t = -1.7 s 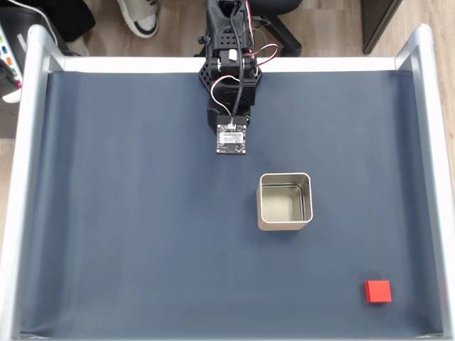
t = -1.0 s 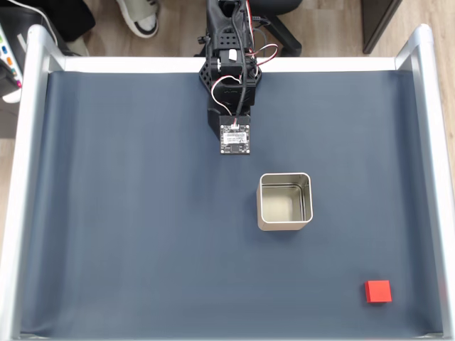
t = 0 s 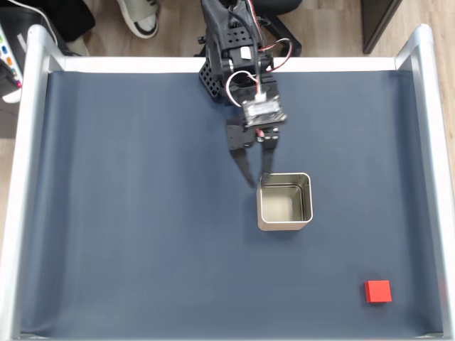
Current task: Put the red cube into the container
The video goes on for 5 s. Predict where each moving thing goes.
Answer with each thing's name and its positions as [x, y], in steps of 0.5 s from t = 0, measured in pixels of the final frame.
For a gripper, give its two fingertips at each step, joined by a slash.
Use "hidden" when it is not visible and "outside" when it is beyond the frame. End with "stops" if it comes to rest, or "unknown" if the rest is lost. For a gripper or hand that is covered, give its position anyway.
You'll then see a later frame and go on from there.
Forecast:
gripper: [256, 191]/[256, 191] [306, 221]/[306, 221] [348, 261]/[360, 258] [362, 274]/[394, 264] [361, 284]/[396, 269] [359, 287]/[395, 270] [363, 293]/[399, 277] [367, 297]/[387, 287] [366, 297]/[381, 290] [365, 295]/[377, 289] [368, 290]/[380, 284]

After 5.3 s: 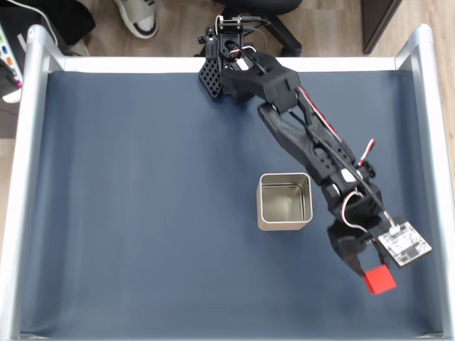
red cube: [380, 280] [331, 247] [292, 202] [290, 199] [288, 196] [287, 193] [286, 196] [284, 202] [282, 208] stops
gripper: [364, 274]/[377, 268] [320, 240]/[335, 235] [284, 201]/[299, 198] [276, 195]/[290, 192] [274, 194]/[287, 191] [278, 192]/[292, 188] [278, 193]/[295, 189] [279, 194]/[300, 189] [281, 194]/[289, 192] [247, 192]/[247, 192] [226, 186]/[226, 186]

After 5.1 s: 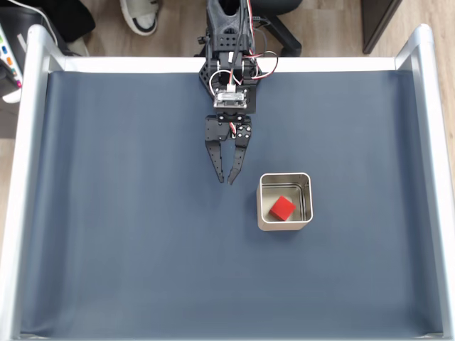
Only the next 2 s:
gripper: [226, 185]/[226, 185] [227, 166]/[227, 166] [228, 149]/[228, 149] [228, 143]/[231, 143] [228, 143]/[231, 143]

